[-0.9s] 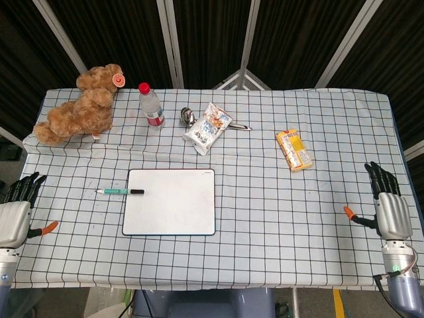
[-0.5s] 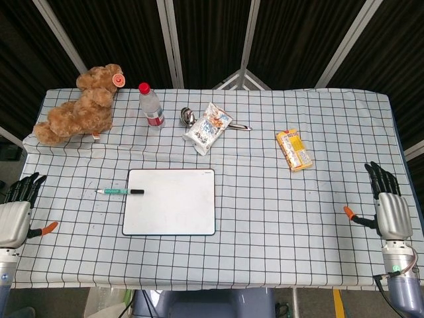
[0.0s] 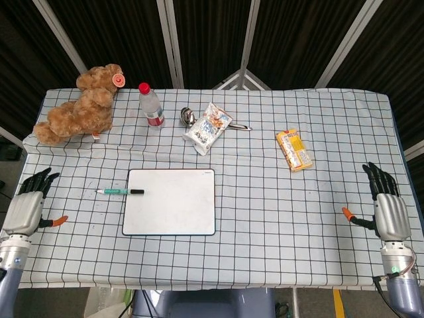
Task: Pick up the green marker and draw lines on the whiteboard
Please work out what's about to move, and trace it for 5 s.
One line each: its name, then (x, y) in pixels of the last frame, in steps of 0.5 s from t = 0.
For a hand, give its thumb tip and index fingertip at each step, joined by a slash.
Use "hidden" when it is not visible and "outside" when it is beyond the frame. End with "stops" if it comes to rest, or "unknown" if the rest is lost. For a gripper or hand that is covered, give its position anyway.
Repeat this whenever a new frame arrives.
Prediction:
green marker with black cap: (120, 191) (120, 191) (120, 191) (120, 191) (120, 192) (133, 190) (157, 184) (174, 186) (184, 189) (191, 192) (193, 194)
left robot hand: (67, 217)/(59, 174) (98, 200)/(96, 187) (111, 198)/(111, 186) (120, 197)/(122, 186) (124, 196)/(125, 189) (137, 192)/(137, 186) (159, 187)/(159, 180) (176, 189)/(175, 183) (186, 192)/(185, 185) (193, 195)/(193, 189) (195, 197)/(195, 190)

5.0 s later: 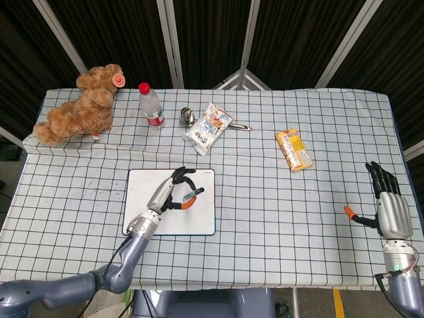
green marker with black cap: (193, 194) (180, 189) (169, 180) (167, 180) (175, 185) (178, 187) (177, 189) (171, 194) (163, 190) (144, 174) (122, 184)
left robot hand: (195, 197)/(195, 190) (183, 191)/(182, 185) (172, 182)/(171, 176) (169, 183)/(168, 176) (177, 187)/(176, 181) (180, 189)/(179, 183) (180, 192)/(179, 185) (174, 197)/(173, 190) (165, 193)/(164, 187) (146, 176)/(145, 170) (125, 188)/(125, 181)

